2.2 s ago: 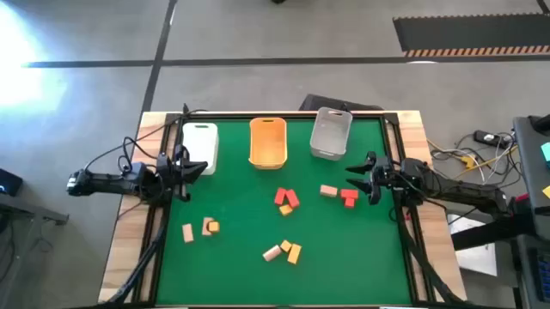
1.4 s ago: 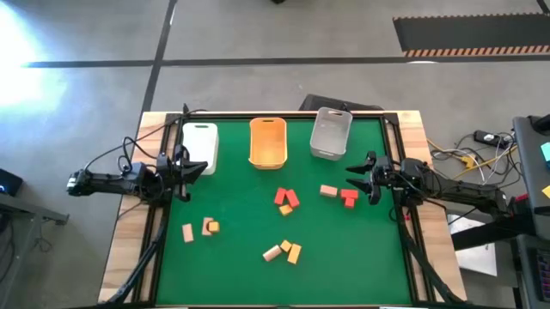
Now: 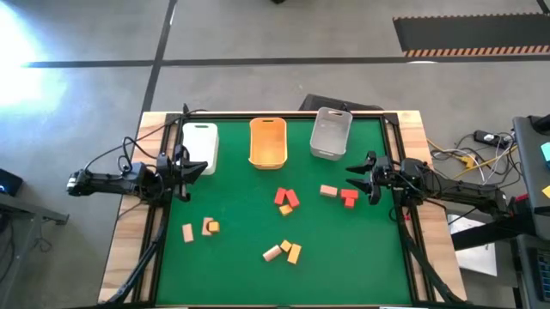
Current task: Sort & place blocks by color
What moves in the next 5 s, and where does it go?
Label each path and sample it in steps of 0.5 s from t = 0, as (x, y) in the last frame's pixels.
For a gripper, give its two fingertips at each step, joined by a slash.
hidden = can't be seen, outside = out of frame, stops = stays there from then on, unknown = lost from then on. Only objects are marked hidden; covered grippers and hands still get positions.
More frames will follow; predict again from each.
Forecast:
robot's left gripper: (209, 166)/(209, 166) (209, 166)/(209, 166) (209, 166)/(209, 166) (209, 165)/(209, 165) (203, 161)/(203, 161) (203, 167)/(203, 167) (210, 157)/(210, 157) stops
robot's right gripper: (344, 181)/(344, 173) (344, 181)/(344, 173) (344, 181)/(344, 173) (344, 182)/(344, 172) (345, 172)/(345, 165) (346, 164)/(349, 157) (348, 154)/(349, 150) (341, 150)/(341, 150) (326, 161)/(326, 161) (335, 179)/(335, 179) (331, 187)/(332, 180)

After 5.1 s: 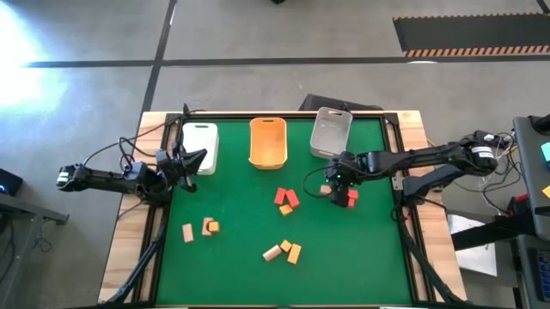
pale pink wooden block: (328, 191) (328, 191) hidden hidden (282, 158) (265, 136) hidden hidden hidden (261, 135) (261, 135)
robot's left gripper: (209, 153)/(209, 153) (209, 153)/(209, 153) (209, 153)/(209, 153) (209, 153)/(209, 153) (209, 153)/(209, 153) (209, 153)/(209, 153) (210, 153)/(210, 153) (211, 154)/(211, 154) (219, 159)/(219, 159) (236, 175)/(236, 175) (233, 204)/(233, 204)
robot's right gripper: (329, 188)/(331, 179) (322, 193)/(324, 180) (322, 194)/(324, 184) (316, 189)/(317, 184) (274, 158)/(275, 152) (260, 133)/(262, 127) (262, 136)/(265, 129) (262, 140)/(265, 132) (273, 161)/(274, 155) (288, 152)/(289, 149) (297, 151)/(298, 148)

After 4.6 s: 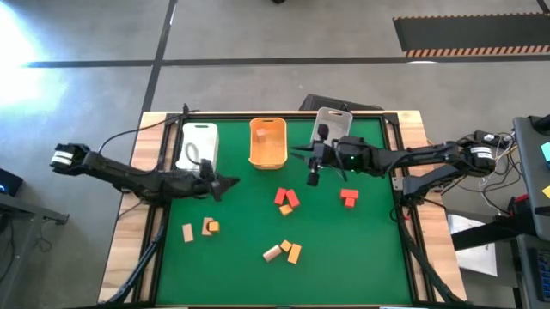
robot's left gripper: (240, 181)/(240, 181) (233, 216)/(233, 216) (215, 245)/(215, 246) (215, 223)/(215, 232) (214, 221)/(214, 232) (218, 222)/(218, 233) (217, 225)/(217, 231) (231, 213)/(229, 220) (211, 142)/(213, 148) (199, 138)/(202, 142) (196, 138)/(203, 145)

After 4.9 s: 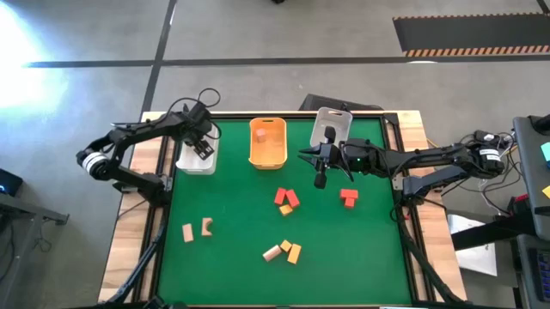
robot's left gripper: (196, 138)/(203, 145) (202, 133)/(209, 141) (224, 113)/(231, 124) stops
robot's right gripper: (298, 154)/(299, 152) (298, 161)/(299, 158) (293, 192)/(293, 190) (294, 208)/(296, 206) (319, 204)/(321, 203) (312, 205)/(316, 203) (290, 198)/(301, 193) (285, 197)/(296, 193) (287, 200)/(296, 195) (291, 197)/(295, 194) (303, 170)/(308, 167)

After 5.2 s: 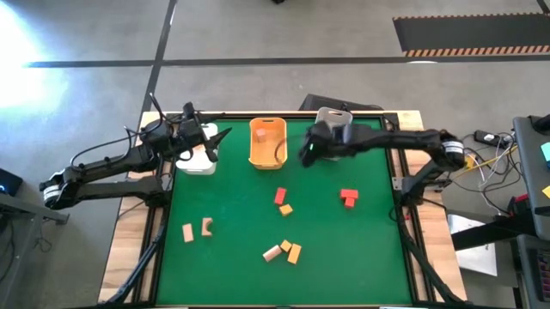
small orange block: (285, 209) (285, 209) (285, 209) (285, 209) (285, 209) (285, 209) (285, 209) (285, 209) (285, 209) (285, 209) (267, 203)
robot's left gripper: (224, 114)/(230, 126) (224, 114)/(230, 126) (224, 114)/(230, 126) (229, 116)/(234, 128) (234, 119)/(239, 130) (235, 119)/(240, 131) (235, 120)/(240, 131) (236, 124)/(241, 133) (237, 126)/(242, 136) (240, 133)/(244, 143) (245, 162)/(247, 174)
robot's right gripper: (314, 147)/(319, 145) (327, 126)/(331, 124) (322, 131)/(330, 128) (316, 129)/(323, 126) (305, 150)/(310, 146) (297, 184)/(302, 176) (291, 214)/(290, 203) (284, 213)/(281, 203) (282, 215)/(278, 208) (282, 214)/(279, 209) (267, 206)/(266, 200)

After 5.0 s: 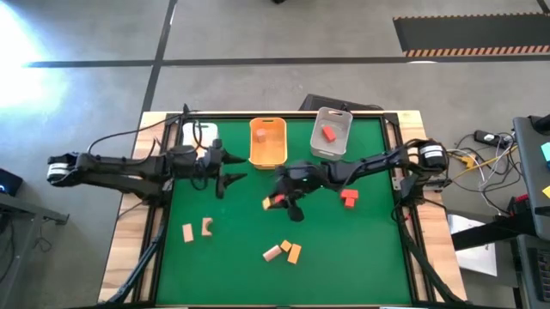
small orange block: (267, 203) (261, 180) (260, 179) (260, 180) (260, 181) hidden hidden hidden (192, 162) (192, 162) hidden
robot's left gripper: (245, 162)/(247, 174) (251, 179)/(251, 191) (259, 179)/(259, 190) (266, 179)/(265, 190) (266, 181)/(266, 187) (227, 149)/(232, 152) (191, 154)/(196, 156) (189, 156)/(199, 160) (201, 144)/(210, 149) (231, 132)/(238, 142) (239, 134)/(245, 144)
robot's right gripper: (267, 206)/(266, 200) (262, 181)/(262, 176) (260, 182)/(260, 176) (260, 182)/(260, 176) (260, 184)/(261, 172) (270, 171)/(275, 159) (270, 173)/(275, 162) (274, 182)/(279, 172) (302, 189)/(311, 183) (333, 196)/(343, 191) (340, 202)/(345, 192)

